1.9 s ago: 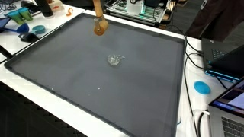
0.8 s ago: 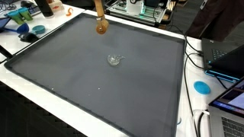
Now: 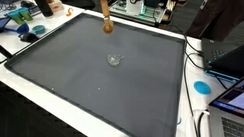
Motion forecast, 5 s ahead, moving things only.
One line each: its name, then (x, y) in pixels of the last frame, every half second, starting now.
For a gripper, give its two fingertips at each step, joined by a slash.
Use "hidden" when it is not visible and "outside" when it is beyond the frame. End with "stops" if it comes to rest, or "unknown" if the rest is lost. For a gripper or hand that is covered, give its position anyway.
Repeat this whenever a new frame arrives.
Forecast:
wooden roller with handle: (107, 18) (112, 18) (120, 19) (128, 19) (134, 19) (139, 19) (142, 19) (142, 19) (142, 19) (133, 28) (129, 36)
gripper: outside outside outside outside outside outside outside outside outside (132, 11)/(142, 9) (128, 22)/(137, 21)

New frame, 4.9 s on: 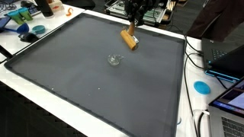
wooden roller with handle: (130, 35) (127, 41) (124, 46) (121, 49) (119, 50) (116, 52) (115, 52) (113, 53) (111, 54) (109, 54) (99, 55)
gripper: (129, 21)/(138, 19) (124, 28)/(133, 26) (122, 35)/(130, 32) (118, 38)/(126, 35) (116, 38)/(124, 36) (113, 39)/(122, 37) (111, 40)/(120, 38) (108, 40)/(117, 39) (106, 41)/(116, 40) (103, 41)/(113, 40) (94, 41)/(104, 41)

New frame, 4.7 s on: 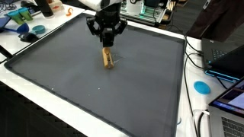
wooden roller with handle: (108, 54) (96, 56) (93, 56) (96, 47) (99, 38) (115, 34) (131, 29) (137, 33) (140, 35) (142, 37) (142, 38)
gripper: (101, 41)/(111, 40) (89, 42)/(100, 42) (86, 42)/(97, 43) (83, 32)/(96, 34) (92, 14)/(106, 17) (113, 3)/(127, 6) (130, 2)/(144, 6) (140, 9)/(152, 13) (143, 17)/(154, 21) (147, 17)/(158, 21) (147, 17)/(158, 21)

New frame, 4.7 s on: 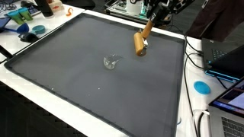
wooden roller with handle: (143, 38) (142, 38) (141, 38) (136, 37) (130, 35) (120, 34) (108, 31) (94, 29) (86, 30) stops
gripper: (147, 17)/(158, 21) (147, 17)/(158, 21) (145, 15)/(157, 20) (138, 11)/(151, 16) (129, 7)/(144, 11) (112, 5)/(128, 7) (95, 3)/(110, 3) (78, 2)/outside (69, 5)/(79, 3) (70, 7)/(78, 5) (71, 9)/(79, 6)

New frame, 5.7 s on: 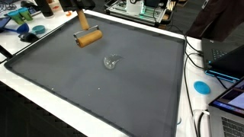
wooden roller with handle: (87, 31) (91, 30) (94, 29) (96, 28) (101, 27) (111, 28) (123, 28) (134, 28) (139, 29) (139, 31) (137, 32)
gripper: (76, 12)/(82, 10) (80, 11)/(86, 9) (83, 9)/(90, 8) (85, 8)/(93, 7) (89, 8)/(98, 7) (99, 9)/(109, 8) (113, 9)/(124, 8) (127, 8)/(138, 6) (137, 8)/(148, 8) (138, 10)/(149, 10) (137, 11)/(148, 12)

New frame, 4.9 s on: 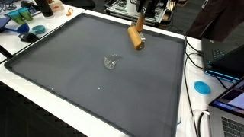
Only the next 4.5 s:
wooden roller with handle: (137, 32) (136, 32) (136, 32) (134, 35) (128, 41) (124, 46) (121, 49) (119, 51) (117, 51) (113, 53)
gripper: (137, 11)/(149, 12) (136, 10)/(148, 11) (136, 10)/(148, 11) (132, 15)/(144, 15) (123, 27)/(132, 25) (121, 35)/(130, 32) (118, 38)/(126, 35) (116, 38)/(124, 35) (114, 39)/(122, 36) (110, 41)/(119, 39)

